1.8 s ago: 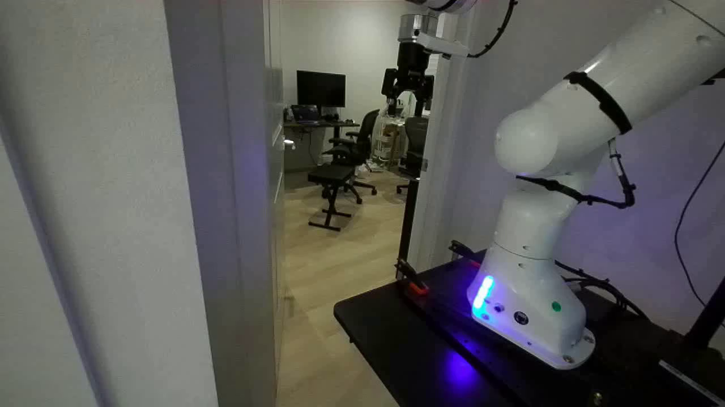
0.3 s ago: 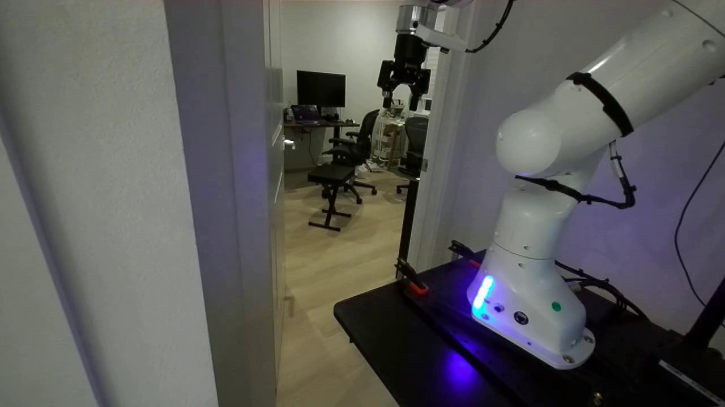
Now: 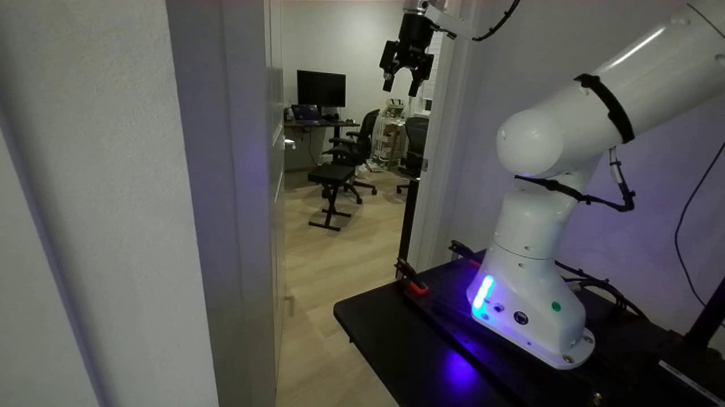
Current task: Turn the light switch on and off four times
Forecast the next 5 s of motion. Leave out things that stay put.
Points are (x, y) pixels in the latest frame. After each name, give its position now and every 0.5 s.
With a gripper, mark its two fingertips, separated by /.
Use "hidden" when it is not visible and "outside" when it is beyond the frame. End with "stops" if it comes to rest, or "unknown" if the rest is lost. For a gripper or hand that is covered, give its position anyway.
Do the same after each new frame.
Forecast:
gripper: (410, 95)/(387, 91) (433, 66)/(418, 55) (447, 62)/(436, 48) (425, 74)/(417, 57) (355, 94)/(351, 76) (308, 74)/(301, 57) (280, 54)/(263, 40) (261, 59)/(251, 56) (249, 67)/(249, 67) (240, 80)/(240, 80) (235, 93)/(234, 93)

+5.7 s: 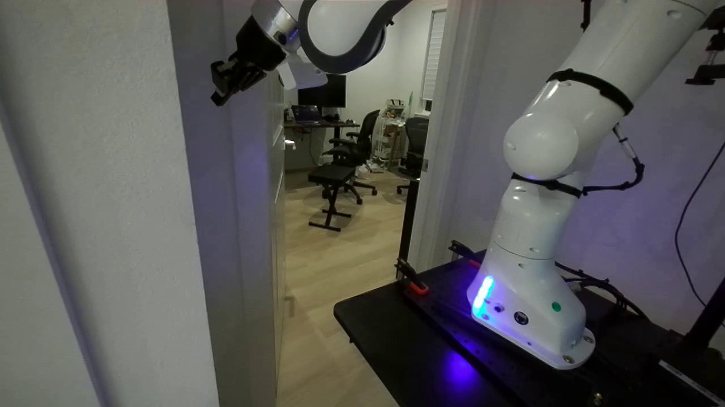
gripper: (215, 99)/(215, 99) (201, 97)/(201, 97) (190, 98)/(190, 98) (181, 98)/(181, 98) (166, 95)/(166, 95) (161, 97)/(160, 97) (161, 99)/(161, 99) (173, 123)/(173, 123) (198, 139)/(197, 139) (223, 136)/(223, 136) (237, 127)/(237, 127)

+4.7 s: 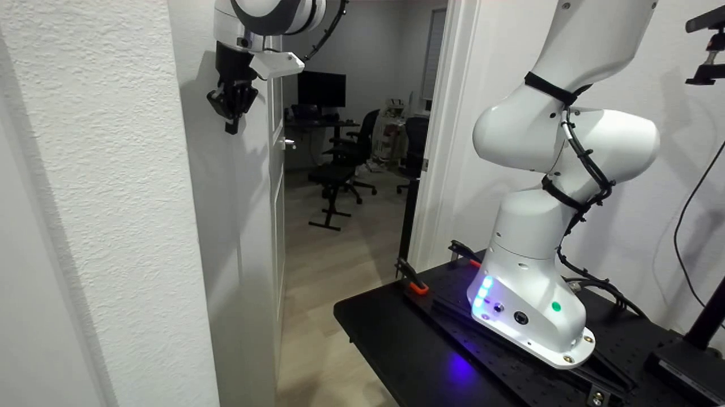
gripper: (230, 132)/(230, 132) (243, 123)/(242, 123) (254, 98)/(254, 97) (339, 70)/(339, 70) (395, 67)/(394, 60) (401, 66)/(401, 50) (390, 73)/(388, 61) (368, 71)/(366, 67) (340, 65)/(340, 65) (312, 72)/(312, 72) (283, 99)/(283, 99)

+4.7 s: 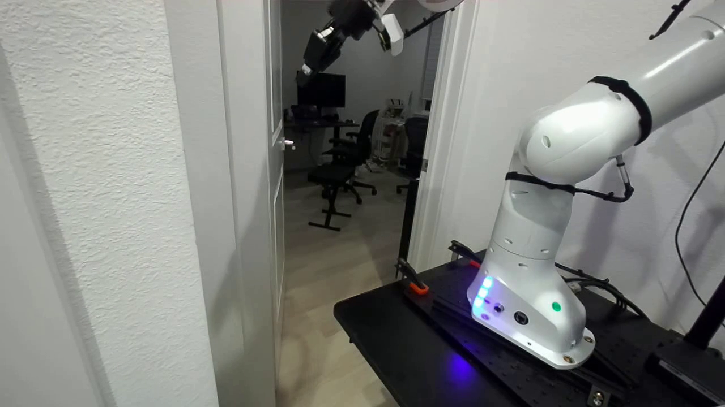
gripper: (298, 83)/(298, 83) (269, 106)/(269, 106) (243, 113)/(243, 113) (224, 119)/(224, 119) (210, 119)/(210, 119) (201, 118)/(201, 118) (188, 119)/(188, 119) (176, 124)/(175, 124) (172, 125)/(172, 125) stops

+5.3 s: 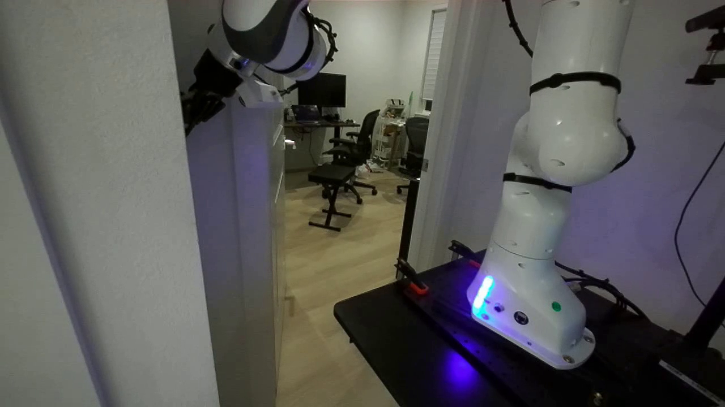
gripper: (180, 134)/(180, 134) (219, 140)/(217, 140) (258, 114)/(243, 114) (297, 98)/(277, 95) (314, 96)/(295, 93) (304, 92)/(292, 90) (276, 81)/(276, 81) (248, 82)/(248, 82) (227, 92)/(227, 92) (211, 97)/(211, 97) (195, 104)/(194, 104)

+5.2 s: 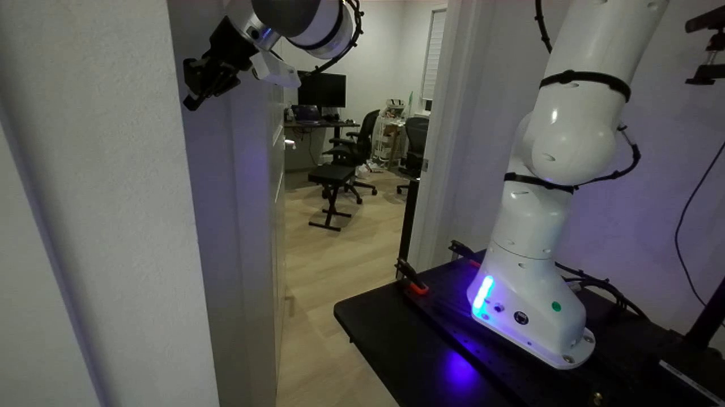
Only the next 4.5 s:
gripper: (189, 105)/(188, 105) (177, 104)/(176, 104) (168, 99)/(168, 99) (166, 96)/(166, 95) (168, 104)/(168, 104) (167, 106)/(167, 106) (180, 122)/(179, 122) (246, 119)/(229, 117) (299, 88)/(277, 80) (332, 82)/(314, 74)

